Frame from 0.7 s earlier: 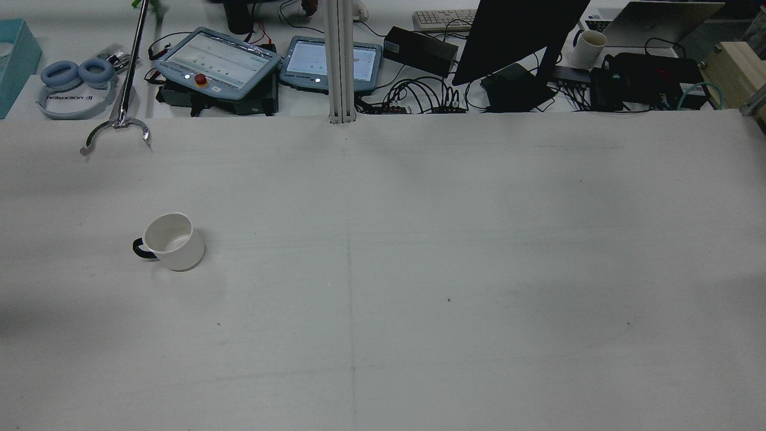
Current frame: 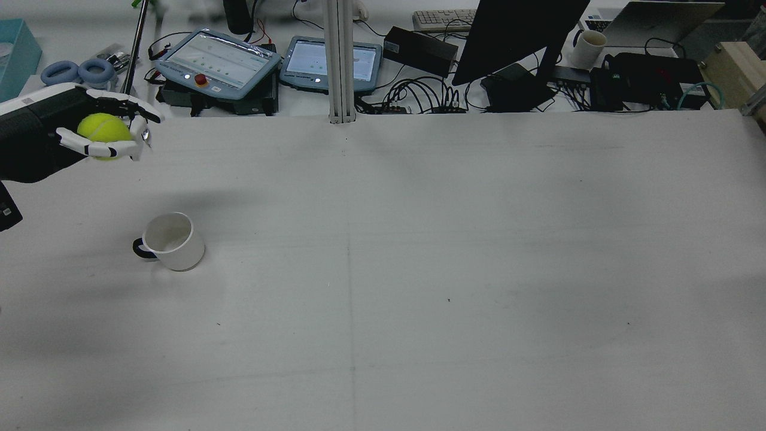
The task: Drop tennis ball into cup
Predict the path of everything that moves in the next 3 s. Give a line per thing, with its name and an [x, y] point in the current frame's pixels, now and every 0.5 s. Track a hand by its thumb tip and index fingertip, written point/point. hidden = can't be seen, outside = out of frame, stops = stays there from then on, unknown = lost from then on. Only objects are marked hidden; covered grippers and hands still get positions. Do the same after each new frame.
yellow tennis ball: [104, 136] [114, 150] [123, 164] [133, 182] [149, 226] [173, 242] [174, 242]
black and white robot hand: [135, 146]/[162, 120] [144, 164]/[167, 118] [153, 181]/[172, 117] [157, 196]/[173, 116] [127, 178]/[138, 99] [86, 109]/[84, 25] outside

